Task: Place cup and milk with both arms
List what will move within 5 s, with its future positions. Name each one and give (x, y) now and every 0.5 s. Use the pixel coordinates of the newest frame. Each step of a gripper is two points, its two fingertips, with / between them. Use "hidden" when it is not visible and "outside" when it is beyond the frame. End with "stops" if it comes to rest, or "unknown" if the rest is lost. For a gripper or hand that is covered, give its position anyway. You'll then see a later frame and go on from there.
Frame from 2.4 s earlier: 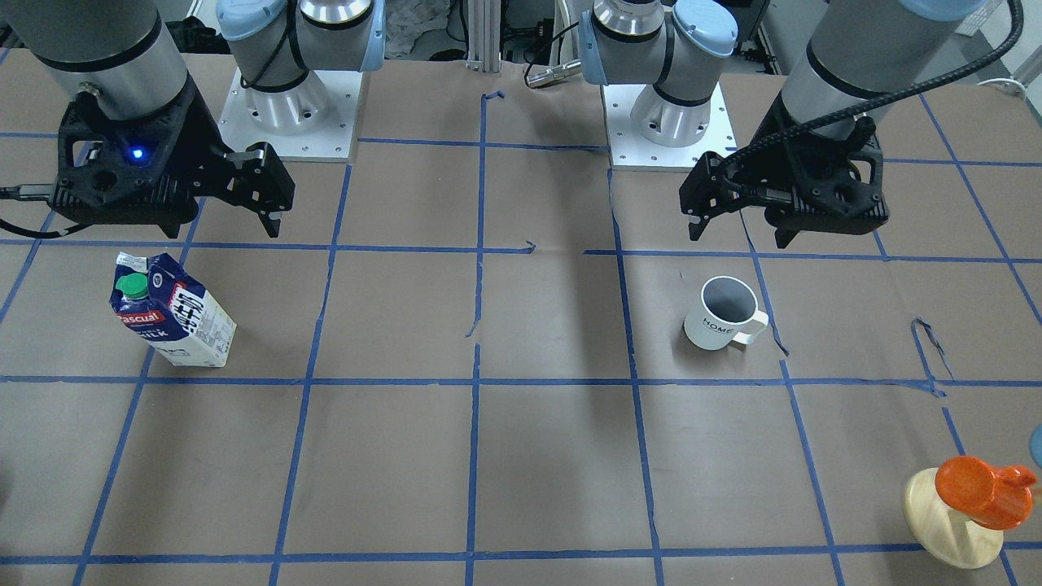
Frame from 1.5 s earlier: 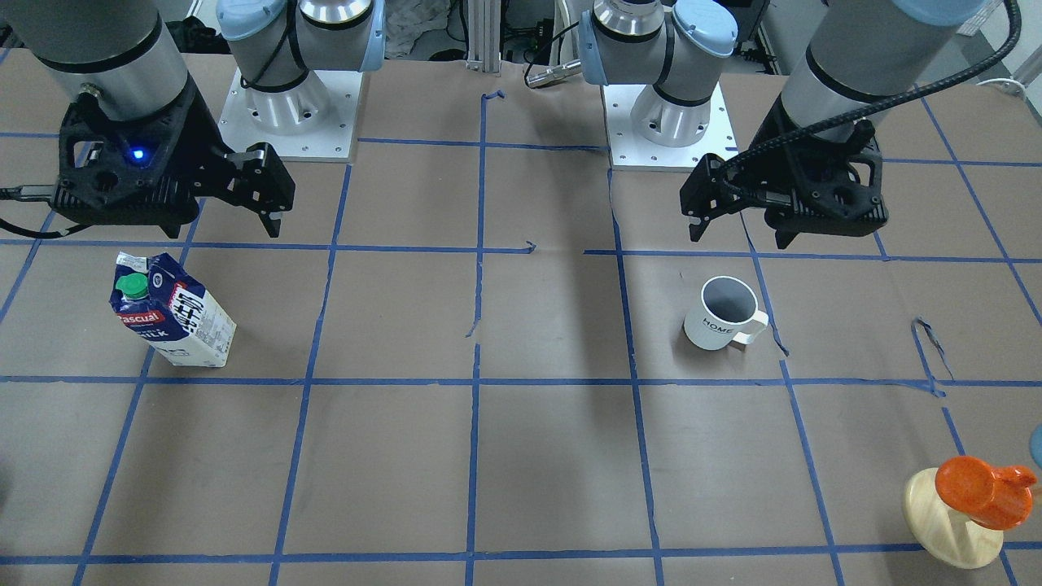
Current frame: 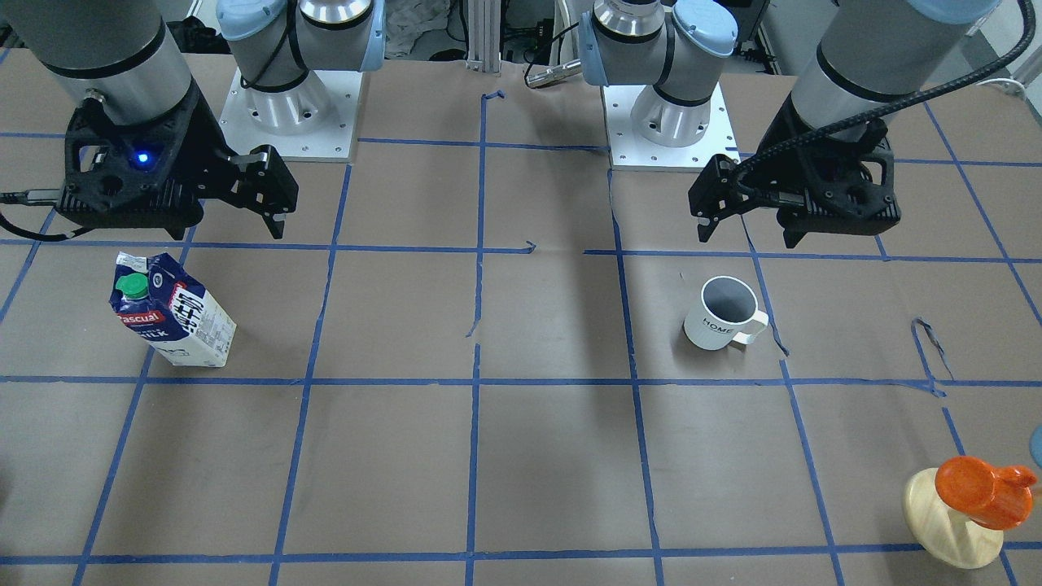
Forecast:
white mug: (723, 314) (723, 314) (723, 314) (723, 314) (723, 314) (723, 314) (726, 317) (732, 324) (728, 343) (684, 367) (599, 384)
robot's left gripper: (783, 243)/(705, 239) (809, 263)/(741, 267) (819, 270)/(763, 283) (800, 273)/(751, 289) (783, 283)/(737, 301) (770, 281)/(725, 299) (769, 292)/(728, 310) (748, 304)/(744, 306) (762, 325)/(759, 326) (715, 346)/(712, 348) (620, 364)/(616, 365)
robot's right gripper: (277, 232)/(187, 232) (277, 232)/(188, 233) (276, 233)/(186, 233) (275, 232)/(185, 232) (272, 232)/(181, 232) (246, 253)/(157, 251) (178, 268)/(97, 269) (168, 279)/(96, 279) (173, 290)/(108, 290) (162, 286)/(129, 287) (154, 288)/(123, 288)

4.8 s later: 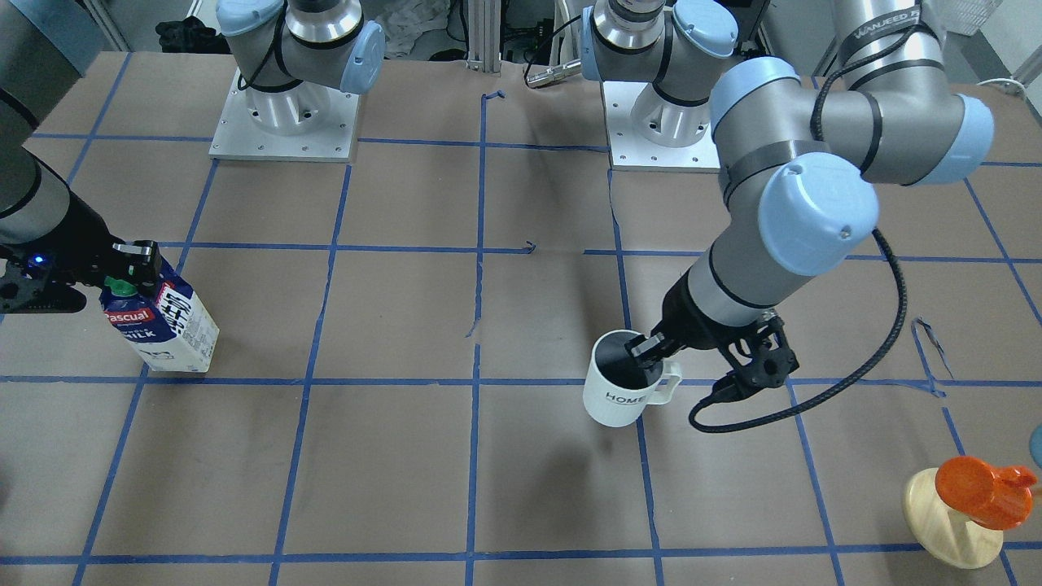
white mug: (625, 379) (544, 395) (489, 408) (484, 416) stops
blue and white milk carton: (161, 317) (219, 335) (275, 359) (326, 396) (373, 428) (384, 425) (396, 421) (407, 418) stops
robot's left gripper: (651, 358)/(648, 360) (558, 373)/(555, 375) (510, 391)/(505, 393) (523, 387)/(490, 402) (606, 378)/(544, 399) (690, 356)/(625, 376) (726, 326)/(657, 344) (779, 280)/(704, 290) (777, 235)/(703, 243) (777, 225)/(702, 232) (774, 220)/(701, 227)
robot's right gripper: (154, 288)/(124, 288) (192, 292)/(160, 292) (274, 329)/(242, 327) (308, 376)/(276, 375) (378, 396)/(347, 395) (426, 391)/(397, 394) (417, 388)/(389, 391) (423, 386)/(375, 390) (375, 365)/(291, 368) (267, 273)/(174, 271) (255, 213)/(163, 212)

